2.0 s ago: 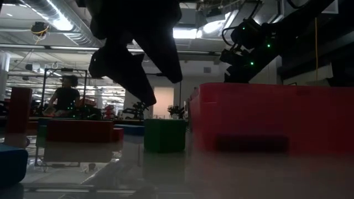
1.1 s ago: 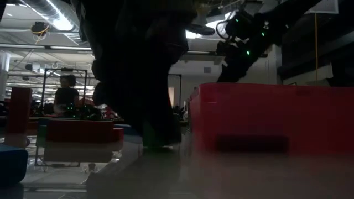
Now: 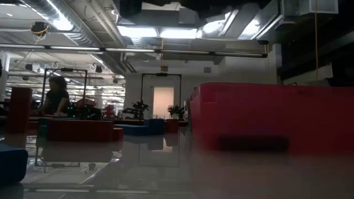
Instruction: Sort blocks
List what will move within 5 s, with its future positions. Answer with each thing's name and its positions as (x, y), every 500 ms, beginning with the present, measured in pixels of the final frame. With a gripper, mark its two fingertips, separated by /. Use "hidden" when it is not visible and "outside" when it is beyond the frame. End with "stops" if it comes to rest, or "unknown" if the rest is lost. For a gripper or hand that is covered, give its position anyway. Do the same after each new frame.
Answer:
green hexagonal block: hidden hidden hidden hidden hidden hidden hidden (211, 64) (218, 81) hidden hidden
robot's left gripper: (163, 0)/outside outside outside outside outside outside (145, 15)/outside (124, 64)/(125, 61) (108, 92)/(109, 92) (106, 102)/(105, 102) (110, 114)/(107, 116)
robot's right gripper: outside outside outside outside outside outside (185, 13)/(181, 13) (211, 70)/(210, 68) (218, 84)/(218, 84) (216, 83)/(220, 84) (215, 81)/(218, 84)

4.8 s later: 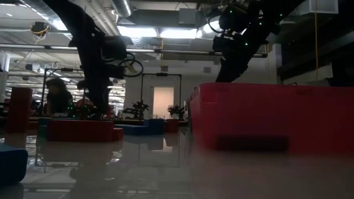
small blue block: hidden hidden hidden (121, 102) (171, 59) (206, 39) (220, 55) (234, 71) hidden hidden hidden
robot's left gripper: (108, 111)/(105, 113) (107, 121)/(104, 123) (105, 126)/(104, 127) (126, 105)/(128, 100) (180, 43)/(177, 32) (218, 45)/(220, 34) (243, 70)/(247, 59) (235, 84)/(239, 74) (230, 92)/(234, 85) (225, 99)/(230, 91) (230, 68)/(237, 52)
robot's right gripper: (215, 82)/(219, 84) (215, 81)/(218, 84) (207, 73)/(210, 78) (198, 59)/(199, 66) (200, 68)/(204, 71) (225, 66)/(228, 69) (258, 26)/(258, 37) (278, 27)/(273, 42) (287, 38)/(280, 55) (286, 48)/(278, 65) (284, 42)/(276, 59)

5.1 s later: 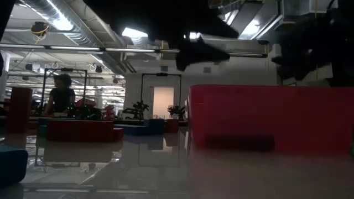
red notched block: (168, 126) (168, 126) (168, 126) (168, 126) (168, 126) (168, 126) (165, 109) (205, 70) hidden hidden hidden
robot's left gripper: (230, 54)/(237, 36) (218, 41)/(226, 30) (181, 80)/(192, 74) (154, 96)/(163, 93) (152, 117)/(162, 116) (154, 126)/(158, 126) (156, 113)/(156, 113) (201, 62)/(202, 61) (211, 63)/(217, 53) (150, 87)/(163, 81) (142, 111)/(156, 107)
robot's right gripper: (283, 35)/(275, 52) (279, 35)/(272, 51) (277, 65)/(276, 76) (279, 75)/(279, 84) stops

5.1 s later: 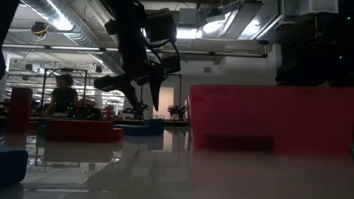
blue hexagonal block: (154, 127) (155, 127) (153, 127) (154, 126) (175, 93) (214, 57) hidden hidden hidden hidden hidden
robot's left gripper: (141, 114)/(155, 110) (147, 120)/(160, 116) (149, 128)/(162, 124) (151, 126)/(160, 124) (172, 100)/(181, 93) (218, 62)/(224, 49) (219, 69)/(230, 44) (185, 53)/(189, 26) (129, 104)/(135, 92) (121, 116)/(116, 113) (137, 115)/(124, 115)

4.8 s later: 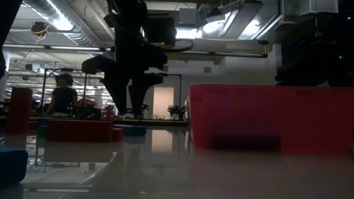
flat blue block: (130, 130) (130, 130) (130, 130) (130, 130) (131, 130) (138, 117) (197, 57) hidden hidden hidden hidden
robot's left gripper: (136, 114)/(124, 114) (143, 115)/(130, 116) (143, 115)/(129, 115) (142, 115)/(127, 115) (139, 131)/(125, 131) (144, 124)/(136, 124) (203, 56)/(202, 52) (240, 52)/(242, 41) (197, 37)/(192, 5) (70, 74)/outside (16, 143)/outside

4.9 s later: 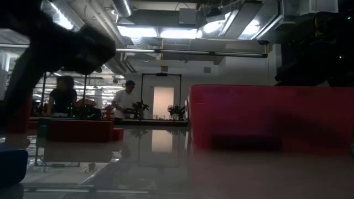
long blue block: (8, 165) (23, 163) (88, 112) (173, 39) hidden hidden hidden hidden hidden hidden hidden
robot's left gripper: (3, 125)/outside (22, 161)/outside (60, 129)/(41, 128) (206, 52)/(206, 48) (218, 57)/(222, 42) (32, 28)/outside outside outside outside outside outside

